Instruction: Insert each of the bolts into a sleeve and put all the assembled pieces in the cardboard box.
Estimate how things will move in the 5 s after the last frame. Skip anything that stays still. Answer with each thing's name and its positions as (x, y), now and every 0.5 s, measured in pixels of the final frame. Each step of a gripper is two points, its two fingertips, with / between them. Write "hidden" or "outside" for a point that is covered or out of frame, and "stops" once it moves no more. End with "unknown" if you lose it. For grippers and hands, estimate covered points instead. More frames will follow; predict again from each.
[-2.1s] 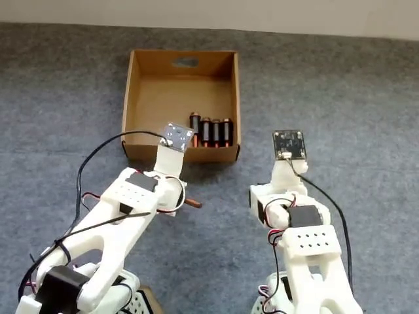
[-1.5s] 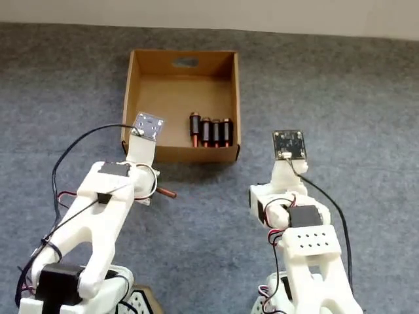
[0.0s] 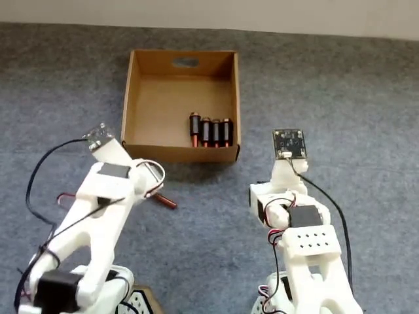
copper bolt: (158, 197) (154, 199) (153, 203) (156, 206) (159, 202) (159, 201) (159, 201) hidden hidden (188, 115) (224, 122)
black sleeve: hidden hidden hidden hidden hidden hidden hidden hidden (259, 181) (250, 174) (250, 163)
left gripper: (138, 195)/(151, 185) (140, 195)/(153, 186) (145, 196)/(158, 192) (154, 195)/(166, 200) (158, 192)/(169, 199) (159, 192)/(168, 199) (160, 190)/(169, 196) (161, 186)/(171, 192) (164, 153)/(175, 158) (181, 110)/(196, 114) (218, 115)/(234, 120)
right gripper: (257, 190)/(269, 190) (257, 190)/(269, 190) (257, 190)/(269, 190) (257, 190)/(269, 190) (257, 190)/(269, 190) (257, 190)/(269, 190) (257, 189)/(270, 188) (257, 186)/(272, 185) (250, 181)/(267, 180) (241, 172)/(258, 169) (242, 161)/(259, 158)

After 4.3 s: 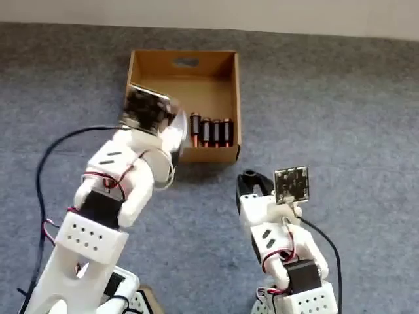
copper bolt: (174, 112) (210, 119) (246, 127) (253, 126) (252, 124) (253, 122) (254, 124) (248, 121) (246, 121) (250, 126) (254, 130)
black sleeve: (249, 178) (250, 168) (251, 157) (251, 155) (251, 155) (247, 159) (245, 159) (244, 159) (245, 158) (247, 156) (248, 155)
left gripper: (166, 108)/(181, 112) (203, 113)/(219, 118) (240, 119)/(257, 123) (247, 118)/(264, 122) (246, 116)/(263, 120) (248, 114)/(265, 118) (249, 116)/(265, 120) (242, 113)/(259, 117) (241, 113)/(257, 118) (245, 118)/(261, 123) (249, 124)/(264, 128)
right gripper: (240, 176)/(257, 174) (241, 165)/(258, 163) (242, 154)/(259, 151) (242, 152)/(259, 149) (242, 152)/(259, 149) (239, 156)/(255, 153) (237, 158)/(253, 154) (236, 157)/(251, 153) (236, 155)/(252, 152) (238, 154)/(254, 150) (240, 152)/(257, 149)

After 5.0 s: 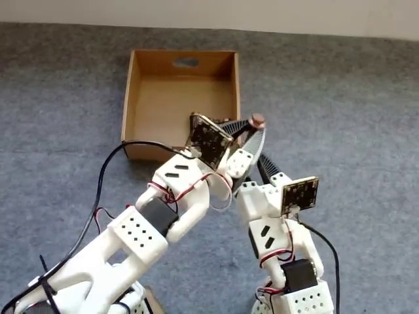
copper bolt: (254, 130) (250, 142) (249, 145) (248, 149) (247, 152) (233, 135) (210, 105) (196, 86) hidden hidden (184, 134)
black sleeve: (248, 155) (248, 155) (247, 154) (247, 154) (247, 154) (233, 135) (210, 104) (196, 85) hidden hidden (184, 132)
left gripper: (249, 124)/(264, 128) (240, 134)/(258, 141) (233, 135)/(253, 146) (194, 148)/(212, 156) (154, 161)/(171, 166) (129, 166)/(146, 168) (114, 165)/(132, 166) (105, 165)/(122, 165) (104, 166)/(120, 167) (104, 167)/(119, 169) (103, 167)/(118, 169)
right gripper: (240, 152)/(257, 149) (240, 151)/(257, 148) (239, 150)/(255, 147) (238, 150)/(256, 149) (238, 150)/(256, 150) (224, 133)/(242, 132) (201, 104)/(218, 101) (186, 93)/(202, 90) (182, 109)/(197, 107) (178, 126)/(192, 123) (178, 128)/(193, 126)

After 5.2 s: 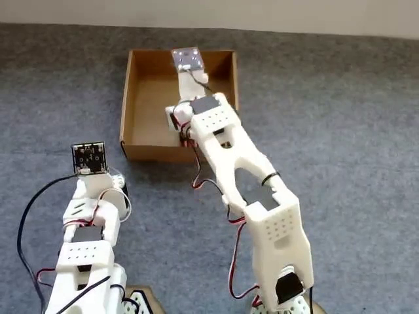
left gripper: (103, 167)/(118, 169) (103, 167)/(118, 169) (103, 167)/(118, 169) (103, 167)/(118, 169) (104, 181)/(118, 182) (105, 197)/(118, 198) (109, 212)/(120, 213) (120, 219)/(131, 220) stops
right gripper: (180, 123)/(195, 121) (204, 91)/(220, 89) (221, 89)/(238, 86) (231, 144)/(250, 142) (235, 178)/(252, 177) (238, 204)/(252, 202) (242, 225)/(253, 222) (250, 222)/(261, 221) (263, 218)/(273, 218) stops

